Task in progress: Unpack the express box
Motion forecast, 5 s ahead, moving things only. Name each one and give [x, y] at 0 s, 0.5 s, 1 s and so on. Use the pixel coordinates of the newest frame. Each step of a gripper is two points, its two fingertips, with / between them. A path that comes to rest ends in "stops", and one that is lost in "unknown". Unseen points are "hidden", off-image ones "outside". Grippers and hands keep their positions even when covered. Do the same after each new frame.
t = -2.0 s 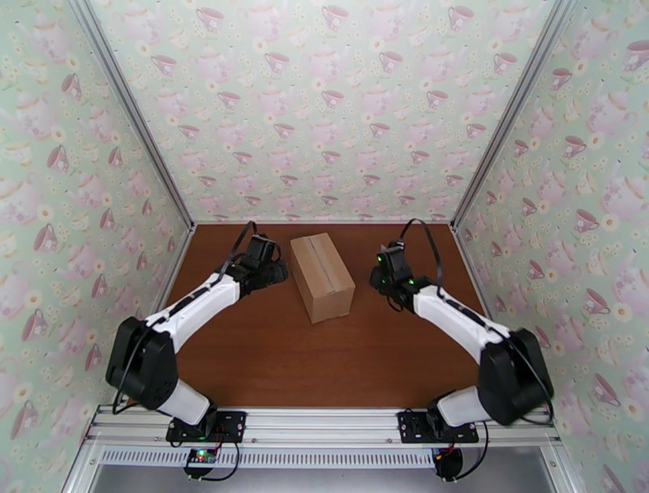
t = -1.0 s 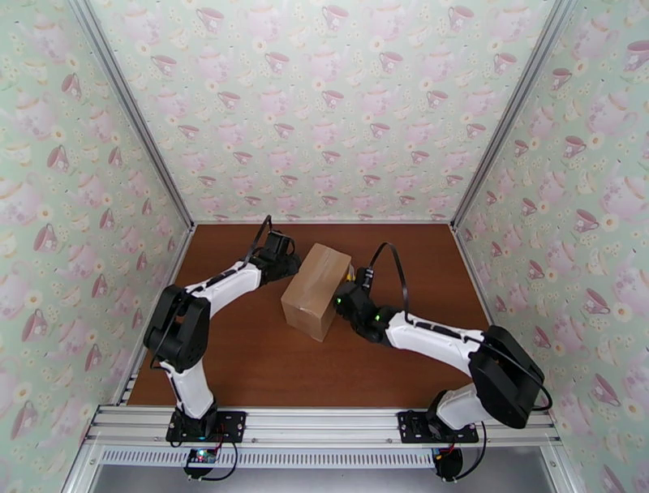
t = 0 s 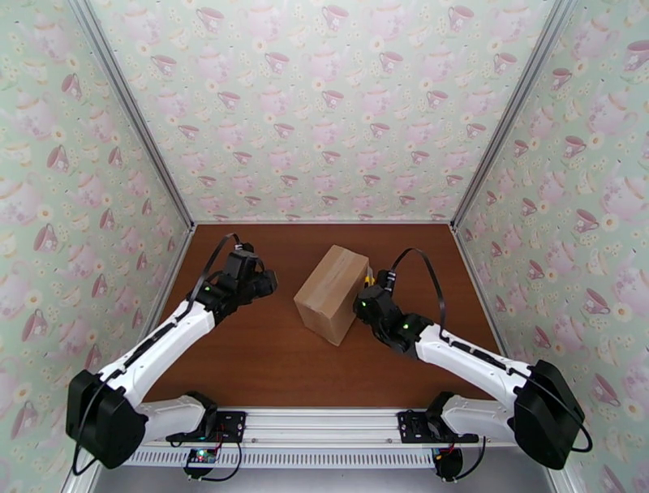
yellow utility knife: [369, 283] [374, 292] [374, 293] [381, 297] [400, 296] [402, 278] [395, 250] [389, 245] [389, 260] [388, 275] [384, 266]
left gripper: [264, 281]/[269, 283] [309, 271]/[314, 273] [331, 265]/[336, 267] [330, 265]/[335, 267] [330, 265]/[335, 267] [320, 264]/[325, 266] [307, 294]/[312, 296] [297, 309]/[302, 311] [291, 299]/[296, 302] [285, 289]/[289, 292] [288, 297]/[293, 300]
right gripper: [365, 287]/[373, 287] [370, 296]/[378, 296] [370, 297]/[378, 297] [377, 300]/[385, 300] [394, 299]/[403, 300] [397, 281]/[405, 282] [391, 254]/[398, 255] [385, 250]/[392, 251] [384, 265]/[392, 266] [383, 280]/[391, 281] [379, 271]/[387, 272]

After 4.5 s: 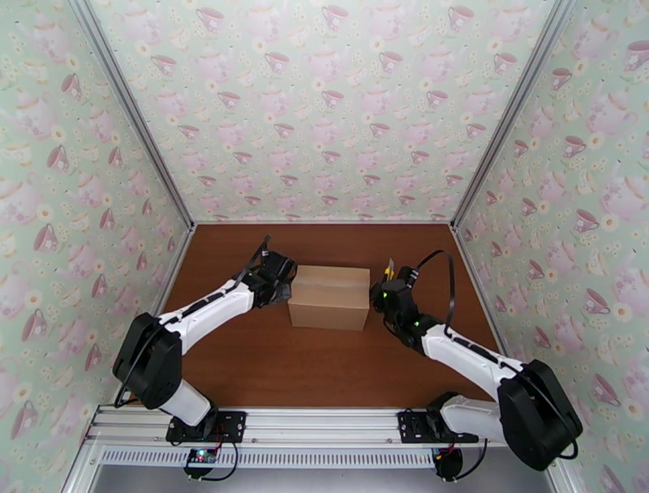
yellow utility knife: [388, 275] [384, 266] [379, 257] [374, 248] [368, 262] [362, 277] [371, 303] [382, 328] [380, 333] [378, 338] [378, 337]
left gripper: [285, 289]/[289, 292] [288, 297]/[293, 300] [292, 305]/[296, 308] [295, 313]/[300, 317] [293, 305]/[298, 308] [290, 297]/[295, 300] [305, 326]/[309, 330] [318, 329]/[322, 333] [317, 325]/[321, 329] [315, 322]/[319, 326] [313, 318]/[317, 322]
right gripper: [383, 280]/[391, 281] [379, 271]/[387, 272] [375, 262]/[383, 262] [371, 254]/[379, 253] [365, 269]/[373, 268] [358, 284]/[366, 283] [368, 310]/[376, 308] [380, 335]/[388, 332] [378, 339]/[386, 336] stops

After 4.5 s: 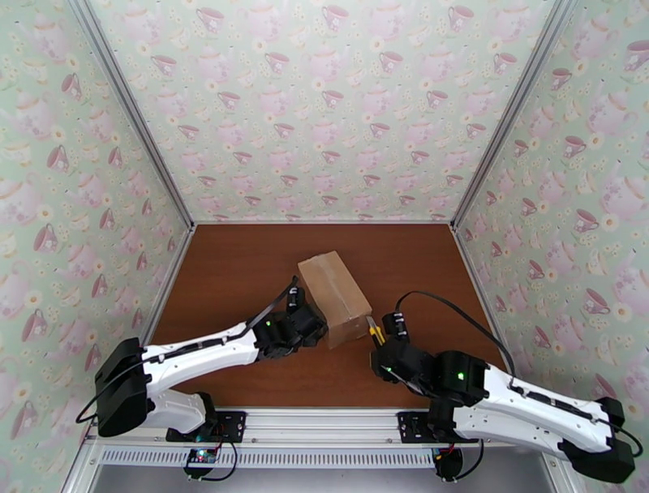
left gripper: [315, 322]/[319, 326] [313, 318]/[317, 322] [311, 314]/[315, 318] [308, 310]/[312, 314] stops

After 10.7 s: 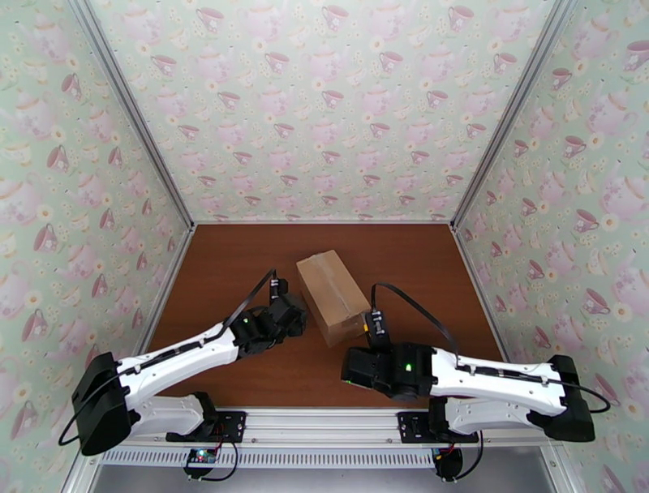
left gripper: [301, 312]/[305, 317] [306, 290]/[310, 293] [310, 268]/[315, 269] [313, 250]/[318, 251] stops

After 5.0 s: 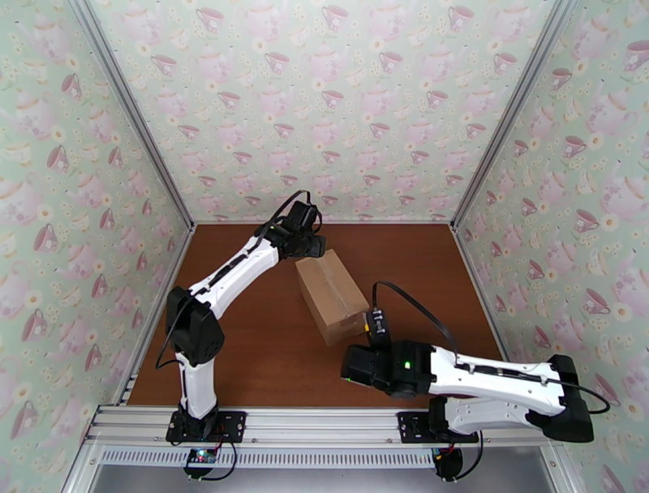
yellow utility knife: [368, 334] [366, 333] [365, 332] [363, 332] [362, 328] [360, 325] [358, 323] [357, 321] [355, 319] stops
left gripper: [313, 251]/[318, 252] [313, 251]/[318, 252] [313, 251]/[318, 252] [313, 252]/[318, 253] [315, 255]/[320, 256] [316, 259]/[321, 260] [305, 261]/[310, 262] [293, 263]/[298, 265] [281, 266]/[286, 268] [304, 305]/[308, 308] [313, 312]/[317, 316]
right gripper: [365, 339]/[373, 337] [363, 338]/[371, 336] [362, 337]/[370, 335] [360, 337]/[368, 335] [358, 333]/[367, 331] [357, 329]/[365, 328] [355, 327]/[363, 326] [353, 325]/[361, 324] [351, 323]/[359, 322] stops

